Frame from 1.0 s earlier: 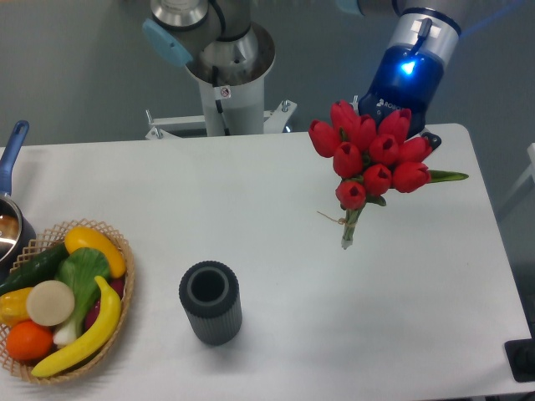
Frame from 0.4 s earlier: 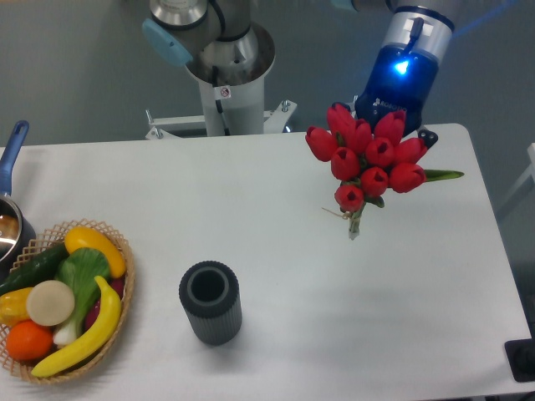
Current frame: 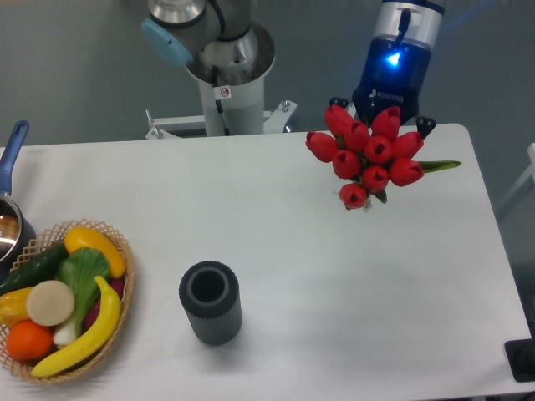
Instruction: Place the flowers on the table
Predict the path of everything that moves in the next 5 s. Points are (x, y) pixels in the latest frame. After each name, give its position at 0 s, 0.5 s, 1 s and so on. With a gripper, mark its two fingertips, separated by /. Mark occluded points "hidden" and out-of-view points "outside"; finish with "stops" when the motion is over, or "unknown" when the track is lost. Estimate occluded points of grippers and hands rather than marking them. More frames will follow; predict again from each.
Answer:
red tulip bouquet: (370, 155) (351, 167) (334, 184) (335, 198) (334, 220) (337, 237) (335, 247) (328, 256) stops
gripper: (379, 185)/(351, 178) (368, 178)/(344, 172) (357, 183)/(337, 174) (353, 196)/(336, 185) (350, 219)/(334, 208) (354, 237)/(338, 226) (353, 243)/(336, 231) (362, 253)/(331, 231) (381, 243)/(341, 218) (392, 206)/(352, 177) (421, 146)/(388, 114)

